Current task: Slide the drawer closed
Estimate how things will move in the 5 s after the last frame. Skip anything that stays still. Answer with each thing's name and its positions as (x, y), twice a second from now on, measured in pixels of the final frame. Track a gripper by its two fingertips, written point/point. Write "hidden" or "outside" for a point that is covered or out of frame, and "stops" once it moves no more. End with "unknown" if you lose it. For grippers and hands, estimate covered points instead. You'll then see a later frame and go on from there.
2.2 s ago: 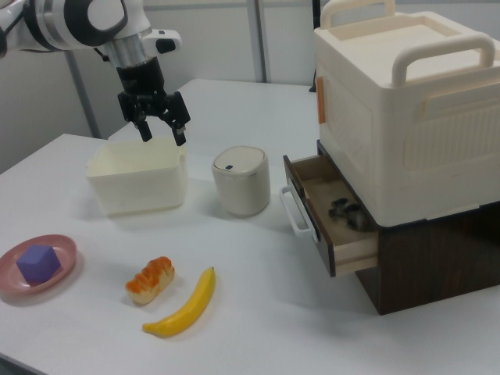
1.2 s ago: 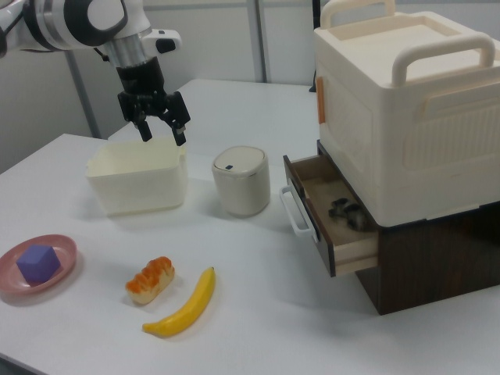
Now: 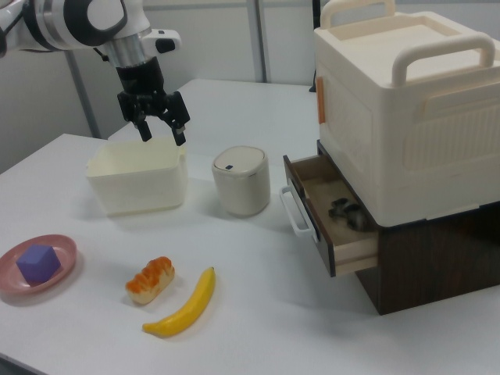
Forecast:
gripper: (180, 143)/(149, 140) (176, 143)/(143, 139) (166, 152)/(141, 150) (153, 154)/(153, 154) (153, 154)/(153, 154) (159, 155)/(159, 155) (183, 158)/(183, 158) (212, 186)/(211, 186) (234, 213)/(234, 212) (258, 230)/(258, 229) (275, 232)/(275, 232)

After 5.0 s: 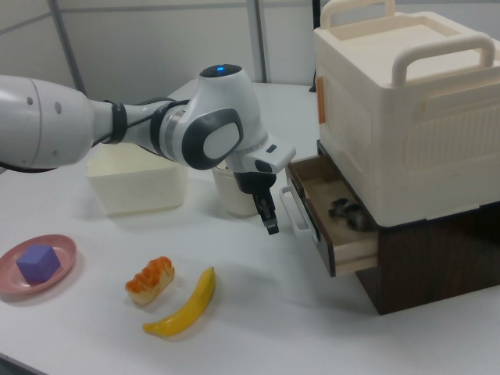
dark wooden drawer with white handle: (344, 209) (357, 206) (371, 204) (381, 202) stops
gripper: (274, 232)/(274, 232) (288, 228)/(288, 227) (312, 224)/(312, 224) (332, 229)/(331, 229) (337, 231)/(337, 231) (303, 206)/(303, 206) (229, 177)/(228, 177) (186, 164)/(182, 163) (187, 161)/(157, 157) (188, 148)/(157, 144) (185, 149)/(156, 143)

